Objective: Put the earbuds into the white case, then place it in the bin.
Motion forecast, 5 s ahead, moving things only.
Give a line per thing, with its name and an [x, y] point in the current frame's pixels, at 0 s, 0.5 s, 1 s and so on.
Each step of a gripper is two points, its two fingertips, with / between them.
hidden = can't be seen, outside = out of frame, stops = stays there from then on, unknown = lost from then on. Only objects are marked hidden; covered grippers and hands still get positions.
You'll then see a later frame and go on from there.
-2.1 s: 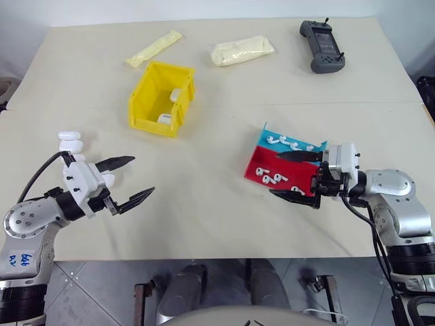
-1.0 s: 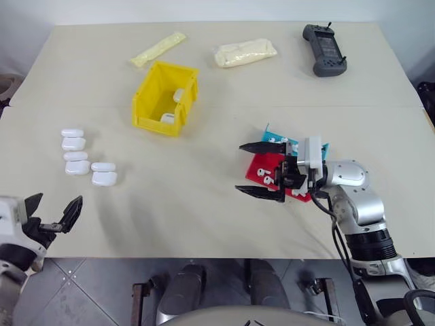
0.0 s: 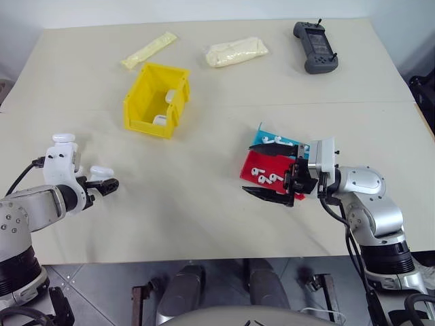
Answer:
white earbud charging case: [101, 177] [103, 176] [106, 174] [125, 172] [169, 169] [220, 172] [225, 184] [230, 196] [235, 204] [234, 206] [232, 203]
left gripper: [103, 180]/[118, 182] [106, 180]/[120, 183] [108, 180]/[122, 183] [126, 174]/[140, 181] [166, 165]/[183, 182] [215, 160]/[232, 191] [222, 170]/[237, 203] [228, 179]/[241, 216] [233, 186]/[245, 224] [232, 188]/[244, 226] [231, 185]/[241, 223]
right gripper: [248, 147]/[241, 187] [246, 148]/[239, 187] [244, 148]/[235, 187] [255, 149]/[245, 187] [289, 150]/[273, 185] [332, 158]/[310, 190] [319, 169]/[302, 199] [306, 180]/[294, 209] [301, 188]/[294, 206] [298, 190]/[295, 200] [295, 185]/[292, 192]

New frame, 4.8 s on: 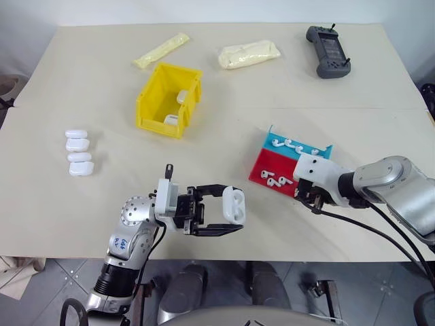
white earbud charging case: [234, 206] [230, 198] [234, 190] [237, 184] [237, 183] [238, 181] [236, 180] [234, 180] [240, 172] stops
white earbud: hidden [294, 180] [256, 156] [240, 166] [242, 171] [243, 175] [240, 174] [237, 173] [242, 165] stops
left gripper: [232, 188]/[243, 226] [228, 181]/[239, 218] [232, 174]/[241, 209] [235, 170]/[244, 205] [236, 169]/[246, 204] [237, 168]/[247, 202] [234, 168]/[245, 201] [232, 168]/[243, 199] [237, 161]/[249, 191] stops
right gripper: [297, 191]/[295, 198] [292, 175]/[287, 184] [254, 148]/[249, 159] [240, 158]/[234, 169] [244, 159]/[236, 175] [249, 156]/[237, 181] [301, 155]/[284, 181] [353, 154]/[330, 181] [334, 126]/[319, 152] [318, 126]/[311, 152] [314, 135]/[310, 152]

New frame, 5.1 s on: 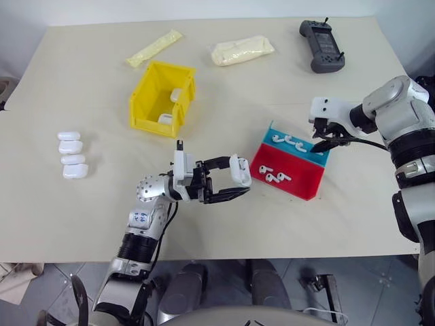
white earbud charging case: [240, 171] [242, 170] [242, 169] [241, 168] [239, 166] [245, 159] [244, 158] [243, 156] [235, 159] [223, 167] [228, 173]
white earbud: [243, 164] [245, 163] [245, 163] [243, 162] [243, 159] [249, 152] [249, 151] [248, 150] [239, 153] [227, 161] hidden
white earbud: [317, 151] [317, 149] [316, 145] [315, 137] [312, 149] [266, 143] [258, 151] [252, 158] [241, 165] [228, 172] hidden
left gripper: [237, 160]/[250, 189] [239, 160]/[252, 188] [239, 159]/[252, 187] [238, 158]/[251, 186] [237, 156]/[249, 183] [243, 149]/[256, 178] [243, 149]/[255, 177] [241, 148]/[254, 176] [234, 151]/[243, 178] [224, 158]/[229, 182] [228, 160]/[232, 185]
right gripper: [313, 137]/[310, 151] [315, 140]/[312, 153] [316, 140]/[313, 150] [315, 133]/[311, 141] [313, 145]/[308, 153] [266, 134]/[261, 144] [259, 144]/[254, 154] [253, 152]/[248, 161] [252, 162]/[248, 171] [253, 171]/[251, 175] [223, 160]/[221, 163]

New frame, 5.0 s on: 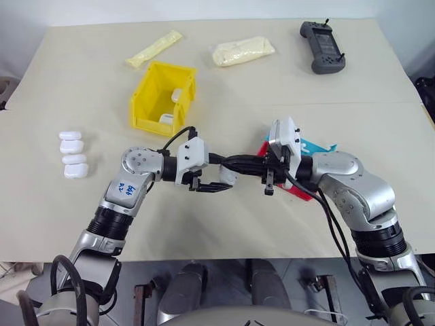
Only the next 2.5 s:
white earbud charging case: [228, 173] [229, 168] [188, 152] [157, 99] [156, 86] [152, 107]
left gripper: [228, 160]/[232, 185] [230, 158]/[234, 183] [182, 144]/[198, 164] [148, 99]/[170, 104] [146, 77]/[171, 86] [145, 82]/[171, 100]
right gripper: [223, 160]/[221, 163] [249, 166]/[247, 170] [295, 144]/[282, 165] [302, 139]/[282, 170] [297, 141]/[277, 173] [294, 142]/[275, 175]

